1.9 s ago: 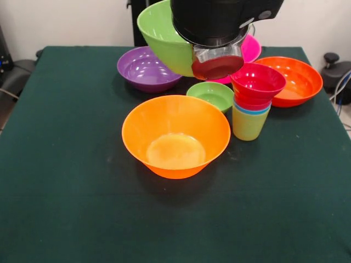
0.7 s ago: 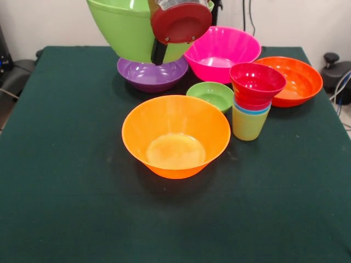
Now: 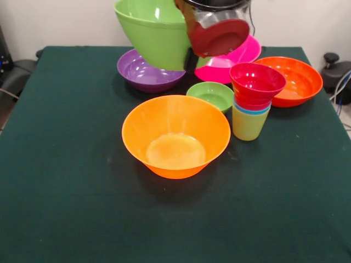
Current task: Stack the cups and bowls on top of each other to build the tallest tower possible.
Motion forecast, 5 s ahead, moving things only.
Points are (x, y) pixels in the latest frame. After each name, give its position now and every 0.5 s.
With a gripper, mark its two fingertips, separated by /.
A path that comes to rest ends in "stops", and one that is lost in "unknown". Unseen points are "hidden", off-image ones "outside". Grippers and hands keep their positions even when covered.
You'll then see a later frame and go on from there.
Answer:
large light green bowl: (175, 28) (203, 45) (228, 47) (239, 43) (251, 42) (269, 47) (287, 38) (290, 30) (279, 29) (264, 29) (257, 29)
gripper: (183, 64)/(183, 64) (222, 81)/(222, 81) (250, 85)/(250, 85) (264, 83)/(264, 83) (275, 82)/(275, 82) (293, 88)/(293, 88) (309, 82)/(309, 82) (309, 72)/(309, 72) (297, 74)/(297, 74) (272, 74)/(272, 74) (264, 72)/(264, 72)

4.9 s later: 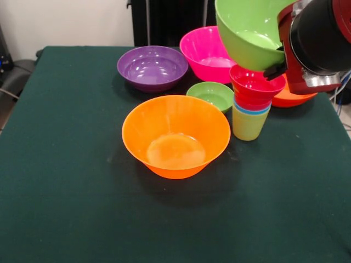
large light green bowl: (259, 27) (251, 36) (245, 44) (246, 47) (254, 44) (269, 42) (279, 48) (266, 51) (248, 53) (246, 54) (255, 55)
gripper: (265, 72)/(265, 72) (259, 79)/(259, 79) (251, 88)/(251, 88) (254, 89)/(254, 89) (263, 86)/(263, 86) (281, 81)/(281, 81) (295, 84)/(295, 84) (281, 86)/(281, 86) (258, 87)/(258, 87) (256, 89)/(256, 89) (269, 88)/(269, 88)

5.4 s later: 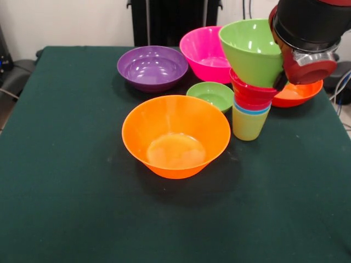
large light green bowl: (260, 52) (258, 50) (246, 51) (226, 51) (225, 51) (231, 52) (239, 54) (240, 56) (240, 56) (241, 56) (244, 55)
gripper: (275, 84)/(275, 84) (275, 81)/(275, 81) (259, 83)/(259, 83) (235, 84)/(235, 84) (236, 84)/(236, 84) (242, 85)/(242, 85) (252, 87)/(252, 87) (254, 89)/(254, 89) (254, 89)/(254, 89) (254, 89)/(254, 89) (257, 89)/(257, 89)

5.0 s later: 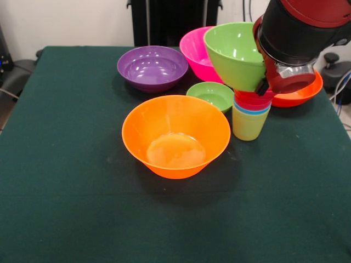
large light green bowl: (243, 55) (253, 55) (266, 52) (274, 48) (271, 48) (264, 53) (260, 56) (258, 56) stops
gripper: (257, 89)/(257, 89) (267, 88)/(267, 88) (280, 85)/(280, 85) (289, 80)/(289, 80) (282, 79)/(282, 79) (274, 85)/(274, 85) (271, 88)/(271, 88) (269, 88)/(269, 88) stops

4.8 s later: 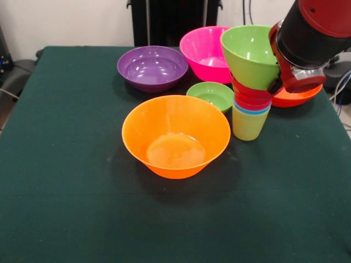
large light green bowl: (258, 56) (256, 56) (253, 58) (251, 59) (251, 59) (254, 58) (262, 57) (260, 56) (256, 57) (254, 62) (252, 64)
gripper: (268, 88)/(268, 88) (267, 88)/(267, 88) (263, 91)/(263, 91) (261, 90)/(261, 90) (260, 90)/(260, 90) (262, 89)/(262, 89) (273, 88)/(273, 88) (271, 87)/(271, 87) (266, 87)/(266, 87) (264, 93)/(264, 93) (262, 94)/(262, 94)

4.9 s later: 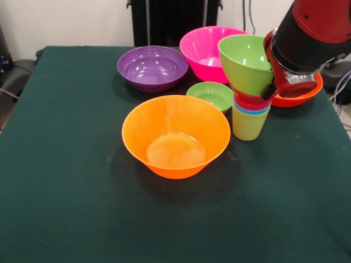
large light green bowl: (252, 64) (251, 63) (251, 61) (250, 59) (247, 59) (244, 62) stops
gripper: (262, 94)/(262, 94) (261, 93)/(261, 93) (260, 92)/(260, 92) (260, 88)/(260, 88) (256, 88)/(256, 88) (252, 92)/(252, 92) stops

